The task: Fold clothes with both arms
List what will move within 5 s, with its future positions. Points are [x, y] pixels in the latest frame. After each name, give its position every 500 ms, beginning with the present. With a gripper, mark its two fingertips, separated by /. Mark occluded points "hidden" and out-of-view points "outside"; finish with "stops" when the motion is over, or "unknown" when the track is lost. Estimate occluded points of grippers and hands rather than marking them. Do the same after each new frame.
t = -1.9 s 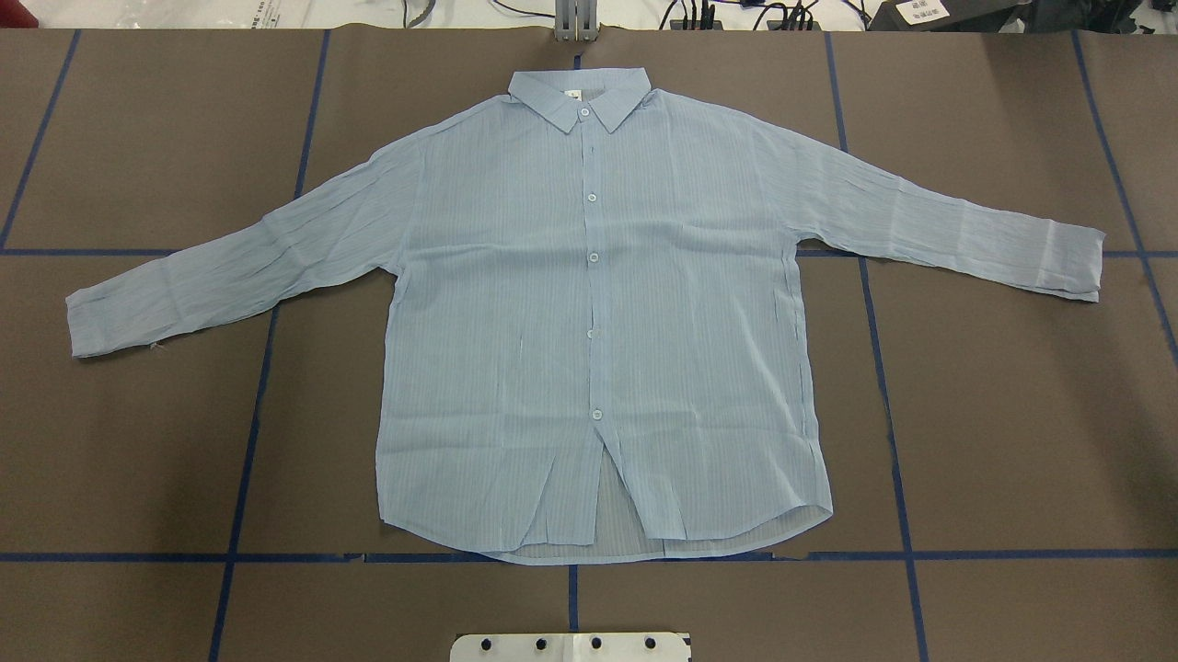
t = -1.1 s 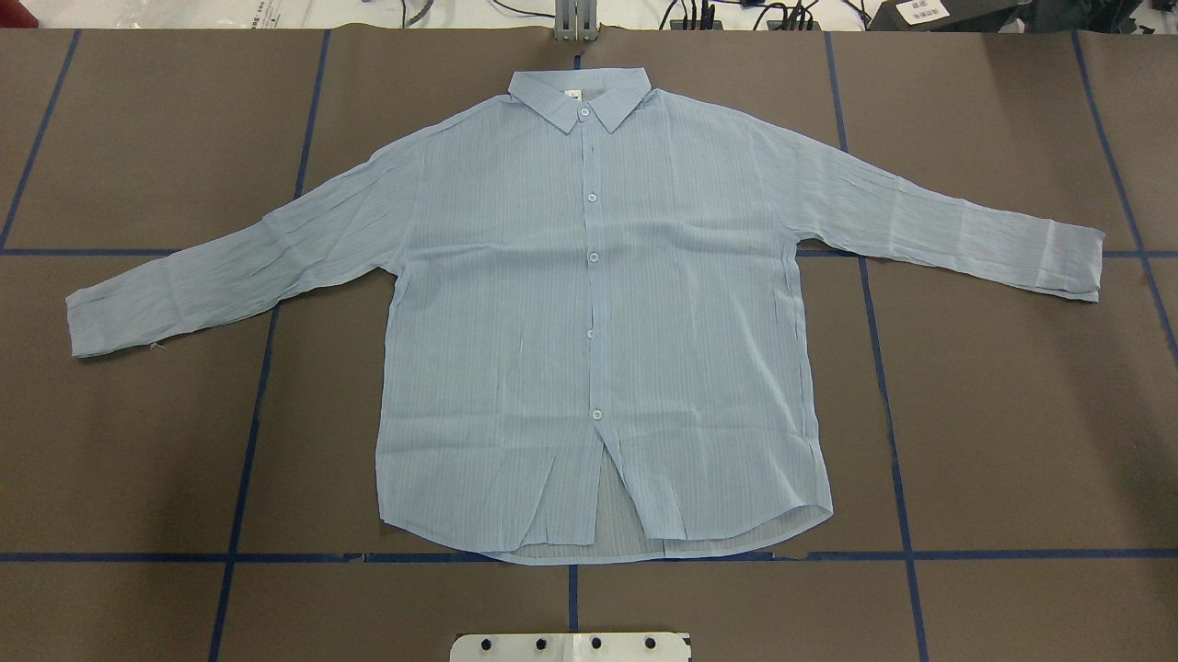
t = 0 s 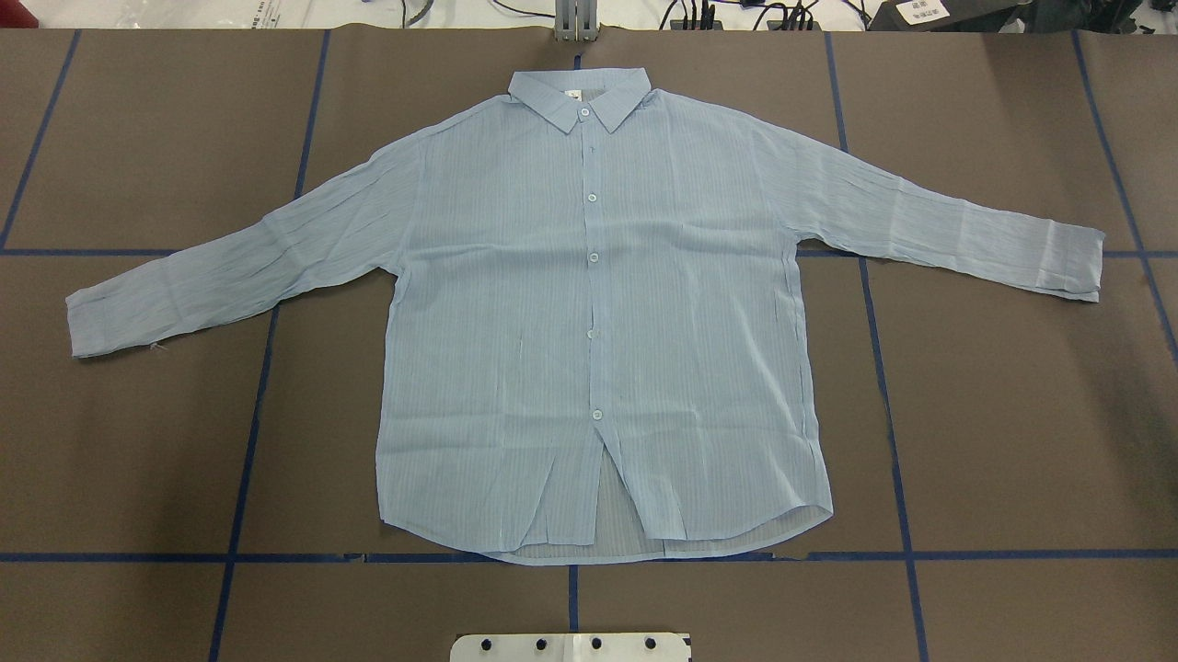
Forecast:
light blue button-up shirt: [589, 307] [589, 307] [589, 307] [589, 307] [589, 307] [589, 307] [589, 307] [589, 307] [588, 307] [578, 308] [560, 312]
robot's right gripper: outside [1123, 229]/[1176, 218] [1095, 240]/[1147, 229] [1087, 233]/[1138, 224] [1083, 239]/[1134, 232] [1078, 246]/[1124, 239] [1077, 249]/[1115, 243] [1092, 245]/[1093, 245] [1062, 216]/[1063, 216] [898, 202]/[899, 202] [666, 151]/[667, 151]

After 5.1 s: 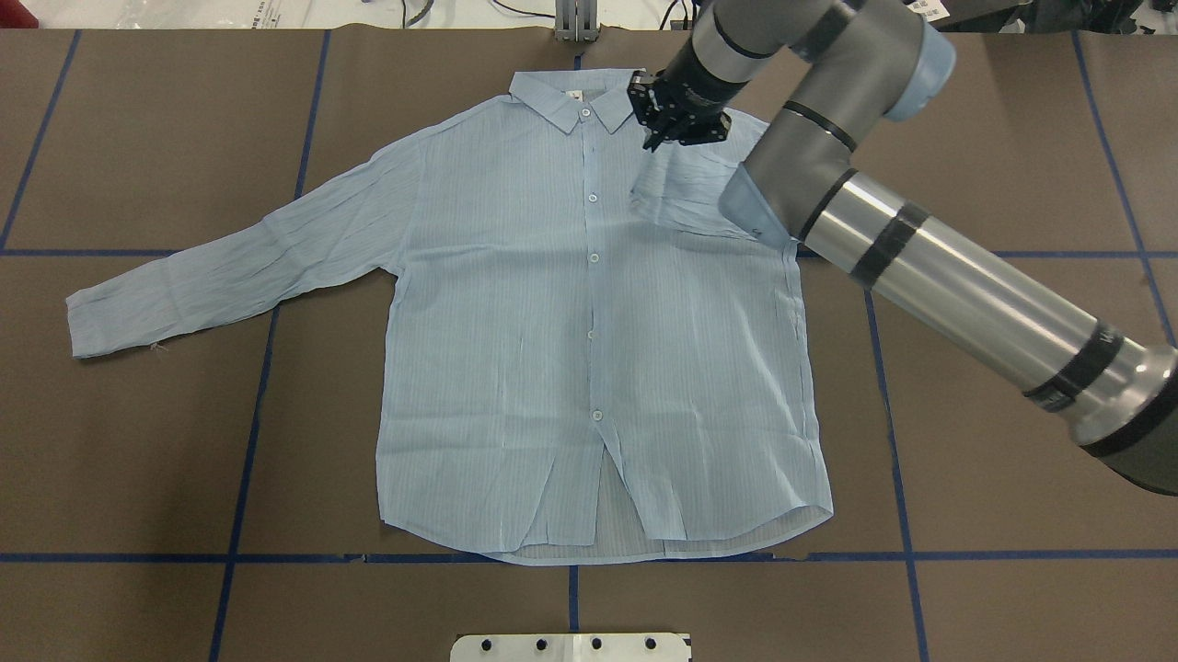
robot's left gripper: outside outside outside outside outside outside/[36, 272] [15, 288]/[72, 289] [45, 294]/[99, 297] [59, 298]/[105, 300] [62, 302]/[99, 303] [76, 302]/[92, 303]
robot's right gripper: [646, 146]/[647, 146] [523, 136]/[524, 136] [504, 144]/[506, 145] [456, 129]/[494, 152] [494, 136]/[556, 177] [611, 165]/[669, 204] [729, 152]/[788, 188] [779, 164]/[839, 195] [785, 168]/[845, 199] stops

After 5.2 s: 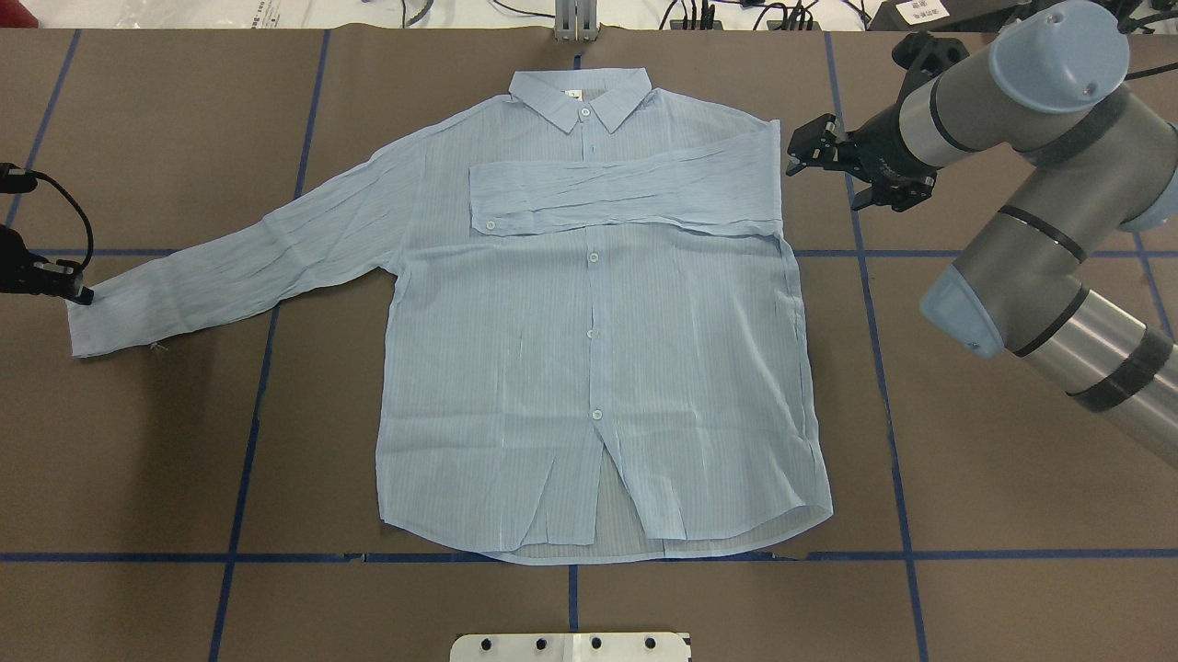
robot's left gripper: [87, 299]/[91, 299] [94, 293]/[96, 293] [72, 295]/[98, 295] [58, 293]/[98, 293] [59, 293]/[98, 293] [62, 292]/[100, 292] [60, 293]/[99, 294] [60, 294]/[99, 295] [63, 297]/[100, 297] [73, 299]/[97, 298] [102, 291]/[103, 291]

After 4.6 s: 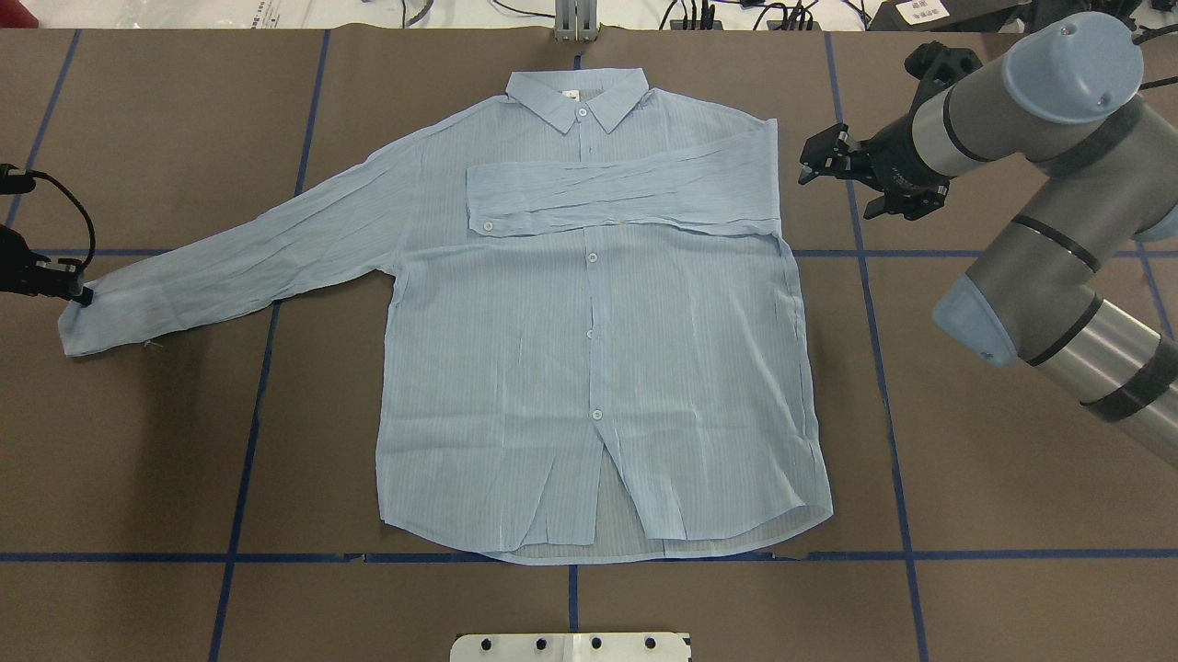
light blue button-up shirt: [554, 314] [556, 314] [570, 316] [583, 320] [592, 322] stops
robot's left gripper: [82, 298]/[92, 298] [115, 286]/[115, 286] [236, 272]/[237, 272] [452, 247]/[453, 246] [580, 185]/[581, 185] [622, 157]/[622, 157] [651, 159]/[652, 158] [675, 180]/[684, 174] [651, 207]/[704, 169] [541, 264]/[602, 232] [460, 282]/[521, 260]
robot's right gripper: [804, 179]/[864, 210] [806, 179]/[866, 211] [832, 186]/[893, 216] [879, 192]/[941, 217] [887, 192]/[949, 218] [888, 193]/[951, 219] [891, 195]/[953, 220] [901, 202]/[963, 228] [865, 239]/[927, 266] [849, 347]/[913, 377] [822, 432]/[882, 469]

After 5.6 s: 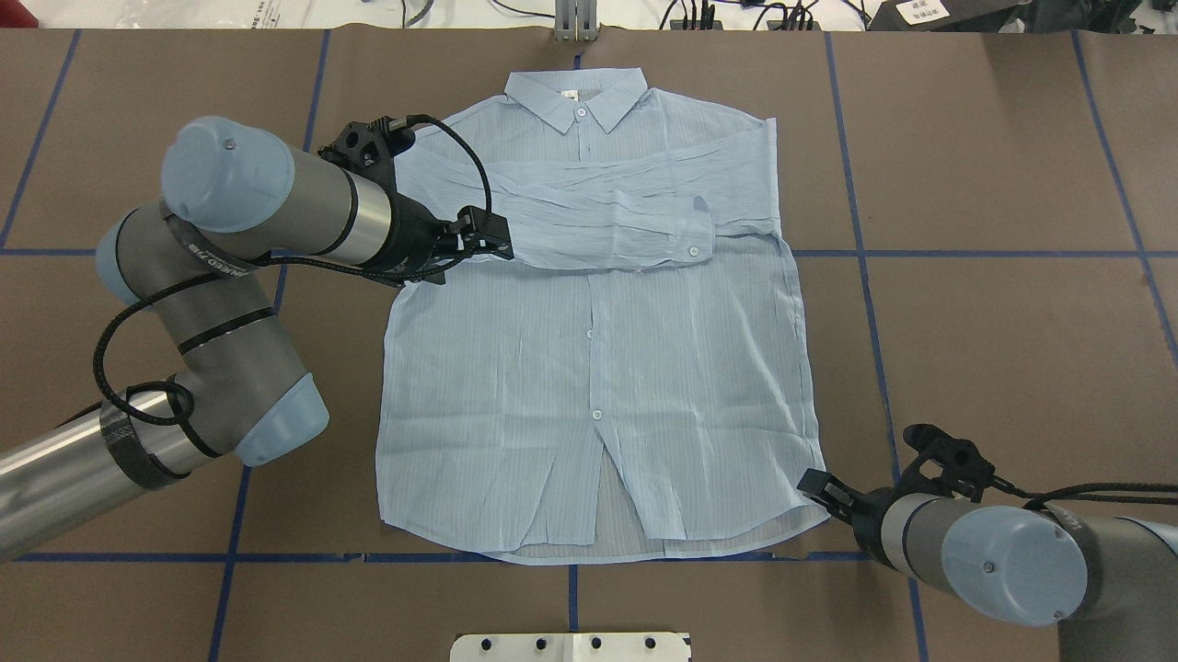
robot's left gripper: [447, 274]/[509, 252] [444, 273]/[507, 250] [443, 272]/[505, 250] [443, 273]/[505, 250] [439, 272]/[501, 250] [434, 273]/[496, 250] [432, 274]/[494, 252] [429, 277]/[491, 255] [395, 350]/[459, 329] [357, 481]/[423, 459] [356, 526]/[421, 503]
robot's right gripper: [811, 487]/[868, 526] [810, 500]/[863, 534] [797, 500]/[851, 534] [799, 501]/[849, 533] [806, 501]/[843, 524] [815, 498]/[834, 510] [808, 491]/[828, 504] [812, 491]/[825, 500] [818, 494]/[818, 495] stops

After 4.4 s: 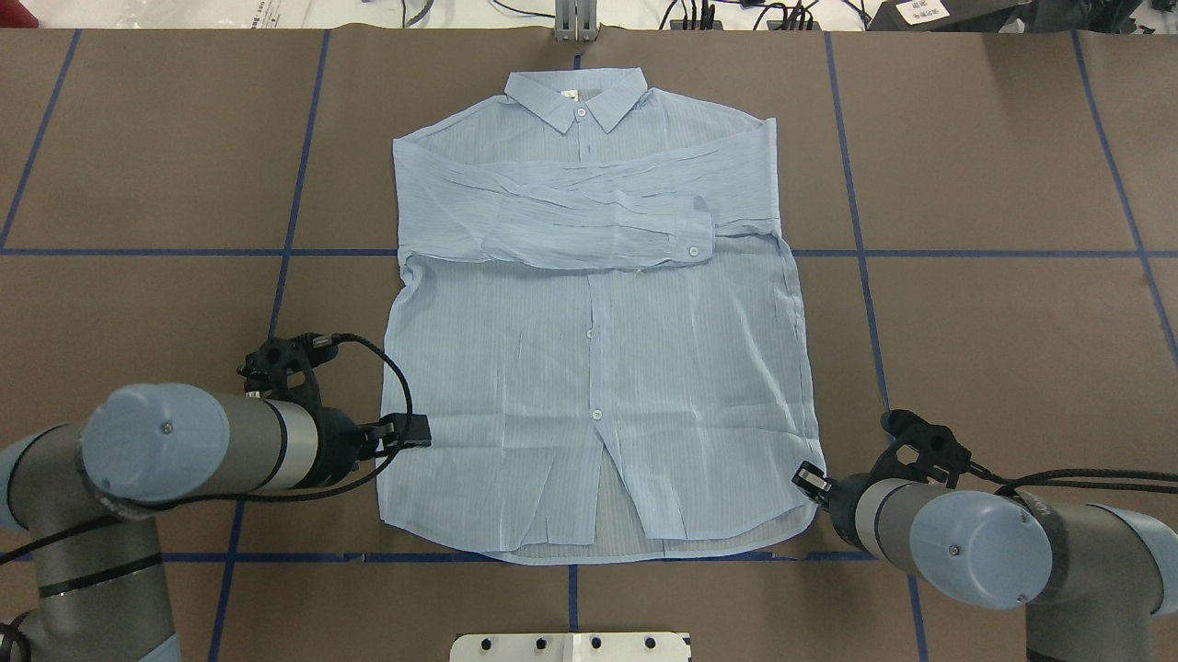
light blue button-up shirt: [596, 326] [596, 326] [596, 326] [596, 326] [596, 326] [596, 326] [596, 326] [597, 328] [602, 334] [606, 322] [597, 267]
robot's left gripper: [361, 456]/[427, 436] [355, 522]/[421, 498] [361, 533]/[419, 513] [368, 534]/[416, 518] [370, 532]/[410, 518] [369, 529]/[407, 516] [386, 516]/[402, 511] [397, 498]/[398, 498] [398, 504]/[398, 503] [386, 430]/[386, 430] [375, 299]/[375, 298]
robot's right gripper: [817, 493]/[817, 493] [818, 492]/[818, 492] [820, 491]/[820, 491] [821, 489]/[821, 489] [821, 486]/[822, 487] [822, 486]/[822, 486] [822, 486]/[823, 486] [822, 486]/[822, 486] [856, 495]/[856, 496] [864, 435]/[865, 436] [829, 319]/[829, 320]

